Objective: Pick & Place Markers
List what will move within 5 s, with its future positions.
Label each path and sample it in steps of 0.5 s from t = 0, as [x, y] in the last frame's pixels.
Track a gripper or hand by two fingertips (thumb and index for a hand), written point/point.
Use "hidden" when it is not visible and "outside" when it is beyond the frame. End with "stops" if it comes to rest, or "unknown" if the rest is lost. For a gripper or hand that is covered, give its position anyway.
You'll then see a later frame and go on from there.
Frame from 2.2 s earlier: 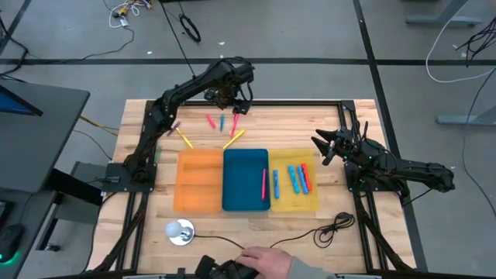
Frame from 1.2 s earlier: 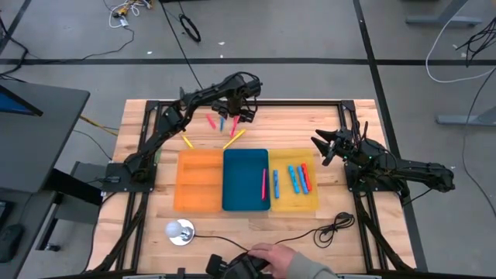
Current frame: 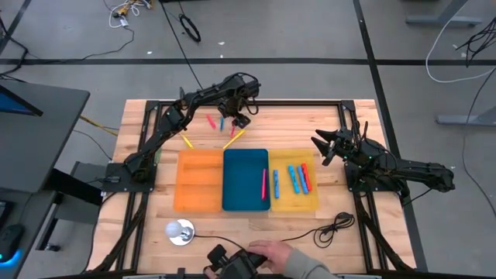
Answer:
pink marker: [235, 124] [235, 125] [237, 125] [239, 126] [241, 126] [239, 122] [244, 112] [248, 122] [241, 141] [240, 145] [240, 145]
human hand: [261, 266]/[246, 250] [264, 273]/[250, 256] [265, 276]/[251, 258] [265, 275]/[251, 258] [265, 275]/[250, 258] [263, 275]/[249, 257] [261, 277]/[245, 267] outside outside outside outside
robot's left gripper: [225, 119]/[233, 126] [226, 122]/[234, 130] [226, 128]/[235, 135] [230, 132]/[235, 137] [230, 134]/[231, 135] [230, 130]/[231, 130] [231, 121]/[232, 122] [234, 121]/[234, 121] [239, 126]/[239, 126] [239, 126]/[239, 127] [241, 122]/[242, 125]

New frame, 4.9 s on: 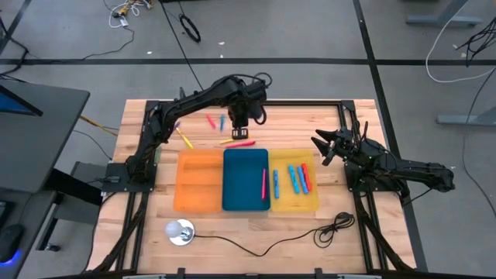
yellow marker: [233, 139] [233, 139] [233, 139] [233, 139] [233, 139] [235, 140] [235, 138] [234, 129] [239, 126] [245, 133] [250, 155]
robot's left gripper: [242, 124]/[242, 126] [233, 122]/[237, 130] [237, 133]/[240, 141] [236, 133]/[239, 140] [233, 136]/[236, 143] [236, 141]/[236, 142] [236, 135]/[236, 136] [234, 129]/[234, 130] [237, 126]/[237, 127] [245, 134]/[244, 135] [250, 154]/[249, 155]

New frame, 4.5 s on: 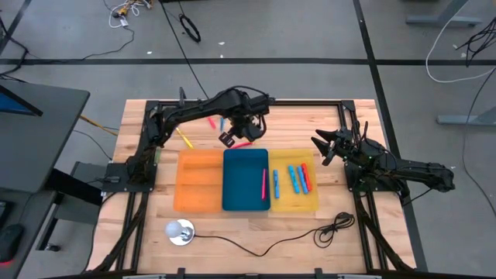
yellow marker: [245, 133] [250, 155] [252, 171] [253, 182] [257, 184] stops
robot's left gripper: [245, 134]/[244, 135] [250, 154]/[249, 155] [251, 171]/[250, 171] [255, 181]/[253, 181] [258, 185]/[256, 185] [264, 183]/[255, 185] [266, 153]/[260, 161] [260, 125]/[261, 135] [246, 122]/[250, 131] [246, 127]/[251, 135] [248, 136]/[252, 143]

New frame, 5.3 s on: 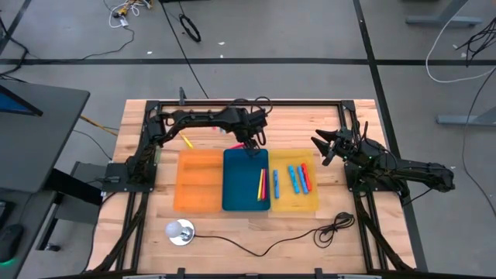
robot's left gripper: [247, 139]/[252, 146] [243, 138]/[248, 146] [242, 139]/[245, 144] [243, 140]/[244, 141] [245, 137]/[245, 138] [246, 135]/[246, 136] [246, 141]/[246, 141] [246, 142]/[246, 142] [246, 143]/[245, 143] [247, 135]/[247, 136] [250, 135]/[251, 140]

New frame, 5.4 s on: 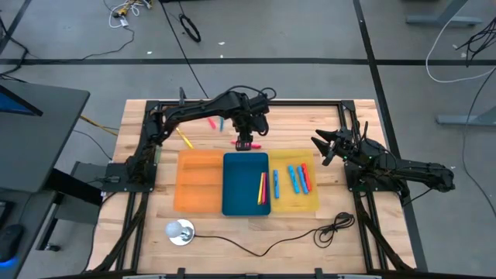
robot's left gripper: [250, 133]/[250, 142] [249, 129]/[248, 141] [248, 126]/[247, 138] [248, 132]/[246, 143] [244, 137]/[242, 147] [244, 135]/[242, 146] [240, 133]/[238, 144] [241, 139]/[238, 148] [239, 144]/[238, 145] [241, 139]/[240, 139] [242, 132]/[241, 133]

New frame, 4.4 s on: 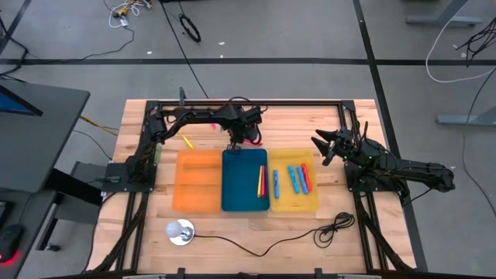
pink marker: [247, 141] [248, 137] [254, 131] [260, 144] [261, 168] [258, 180] [255, 183] stops
robot's left gripper: [241, 139]/[241, 140] [241, 135]/[240, 136] [246, 126]/[246, 127] [253, 135]/[252, 136] [256, 161]/[255, 162] [254, 169]/[253, 169] [252, 175]/[251, 175] [256, 177]/[254, 177] [255, 177]/[251, 177] [258, 173]/[249, 175] [252, 136]/[251, 146]

